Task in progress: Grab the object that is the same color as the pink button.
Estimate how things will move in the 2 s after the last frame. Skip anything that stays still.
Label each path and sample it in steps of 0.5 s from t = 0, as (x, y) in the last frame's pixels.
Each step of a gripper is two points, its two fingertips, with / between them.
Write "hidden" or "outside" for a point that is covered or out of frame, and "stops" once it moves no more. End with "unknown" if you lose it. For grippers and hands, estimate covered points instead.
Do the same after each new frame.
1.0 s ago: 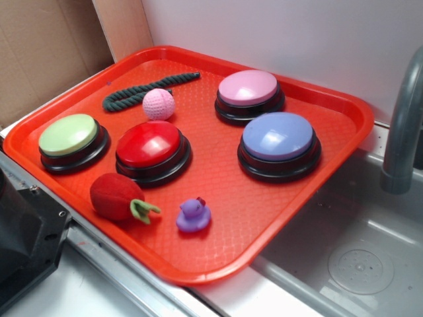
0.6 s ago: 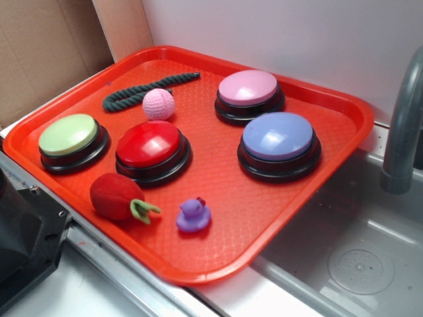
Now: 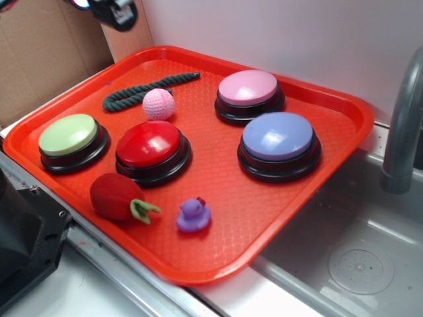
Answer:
robot's right gripper: (93, 13)/(126, 28) (127, 64)/(160, 84) (124, 80)/(157, 100) (138, 99)/(170, 114) (154, 113)/(177, 123)

